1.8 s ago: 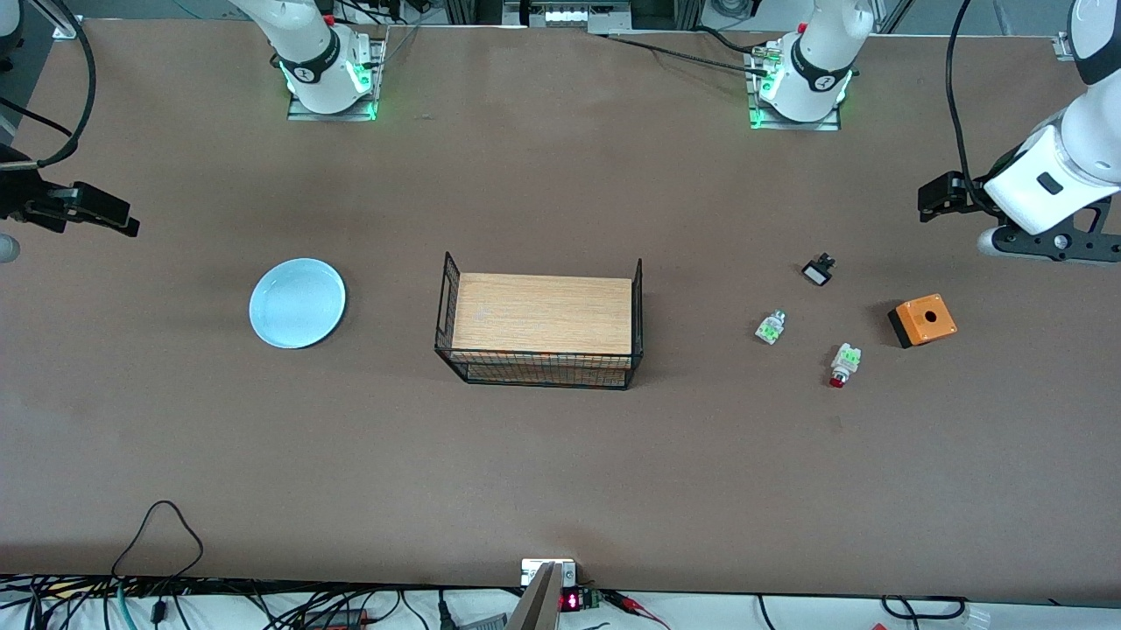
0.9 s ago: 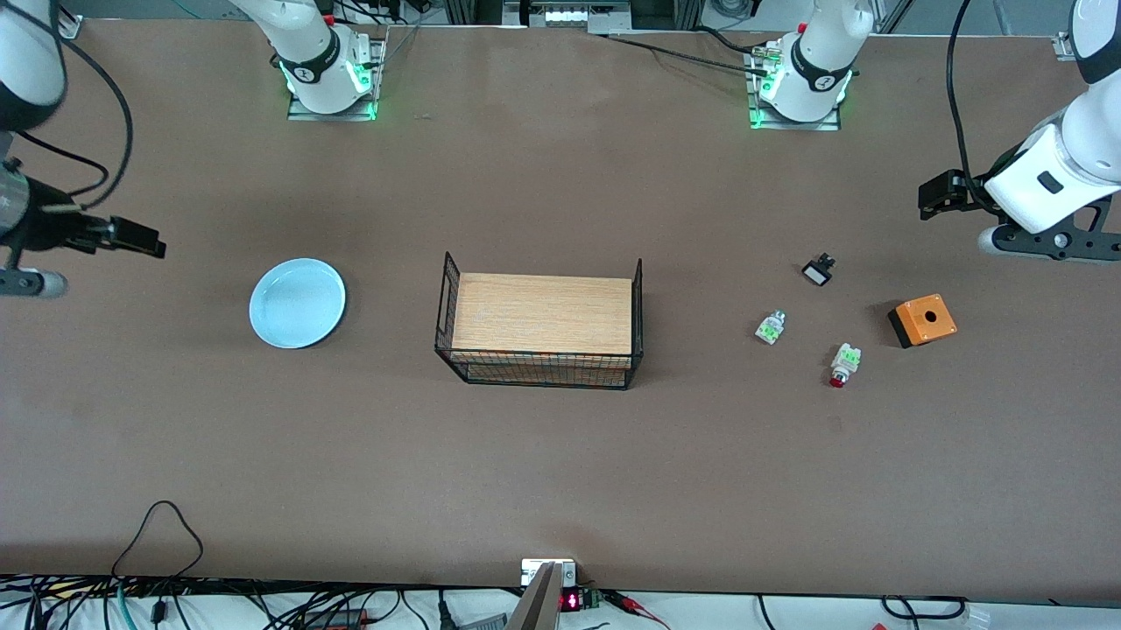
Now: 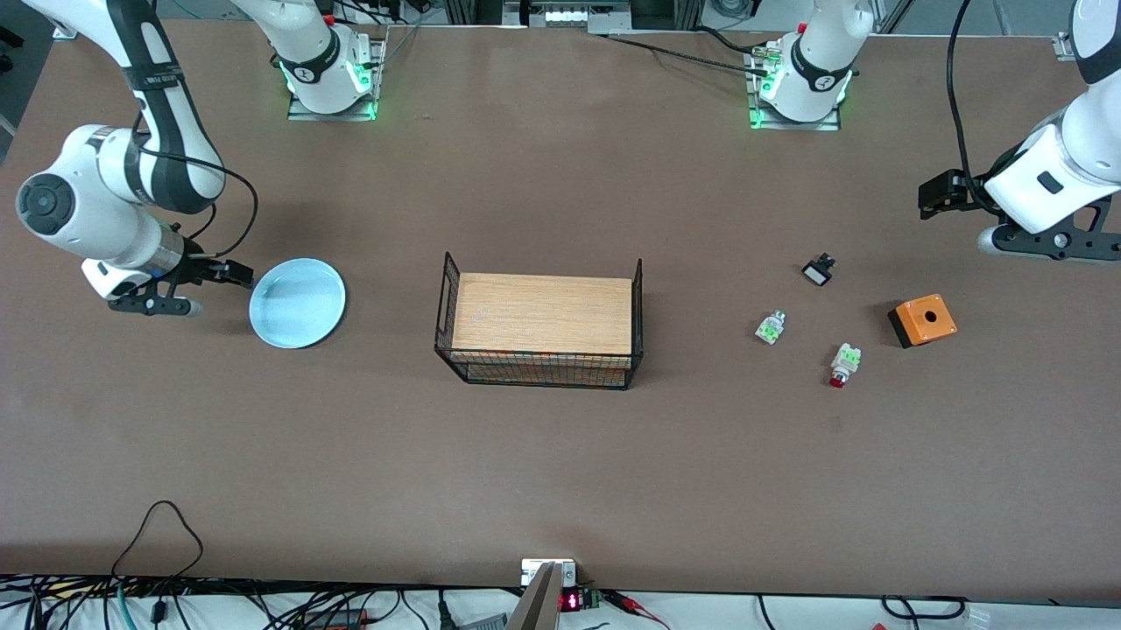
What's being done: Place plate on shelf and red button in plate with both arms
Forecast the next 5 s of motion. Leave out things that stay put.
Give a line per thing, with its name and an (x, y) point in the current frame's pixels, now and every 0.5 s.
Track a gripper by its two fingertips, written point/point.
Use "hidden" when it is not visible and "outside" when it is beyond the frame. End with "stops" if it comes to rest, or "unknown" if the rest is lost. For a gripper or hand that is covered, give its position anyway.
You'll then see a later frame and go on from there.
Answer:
light blue plate: (298, 303) (298, 303) (298, 303) (297, 299) (296, 291) (273, 265) (270, 246) (350, 230) (454, 235) (521, 257) (537, 281)
robot's right gripper: (201, 280)/(247, 283) (217, 284)/(261, 285) (228, 292)/(269, 292) (246, 295)/(264, 295) (250, 290)/(253, 290) (223, 262)/(225, 262) (201, 235)/(203, 235) (292, 210)/(294, 211) (417, 188)/(418, 189) (484, 215)/(485, 216) (497, 243)/(498, 245)

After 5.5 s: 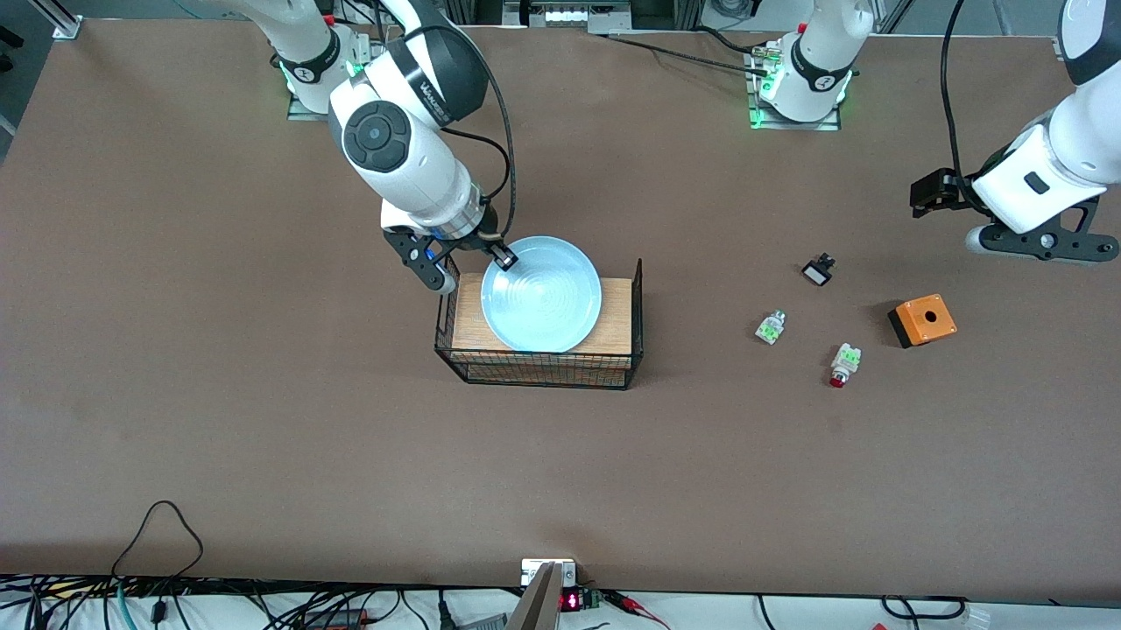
robot's left gripper: (917, 211)/(989, 218) (910, 218)/(979, 224) (908, 220)/(977, 226) (879, 281)/(940, 287) (850, 341)/(901, 357) (826, 353)/(865, 367) (827, 355)/(856, 368) (828, 353)/(847, 361) (797, 299)/(820, 311) (652, 243)/(676, 251) (571, 269)/(594, 275)
robot's right gripper: (503, 255)/(503, 256) (499, 264)/(501, 265) (463, 250)/(487, 278) (358, 205)/(400, 244) (187, 241)/(249, 264) (73, 268)/(143, 275) (74, 265)/(143, 268) (79, 254)/(147, 256) stops

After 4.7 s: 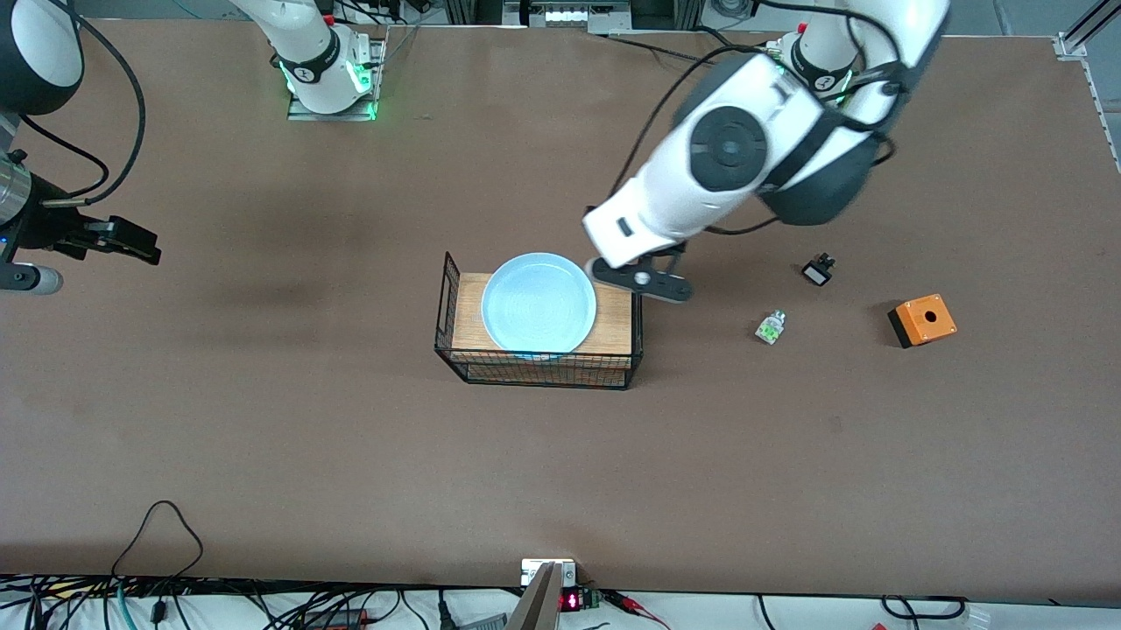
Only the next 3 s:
robot's left gripper: (603, 243)/(627, 249) (555, 281)/(578, 287) (535, 291)/(576, 301) (624, 279)/(689, 286) (774, 261)/(848, 275) (912, 222)/(991, 226) (929, 214)/(1003, 216)

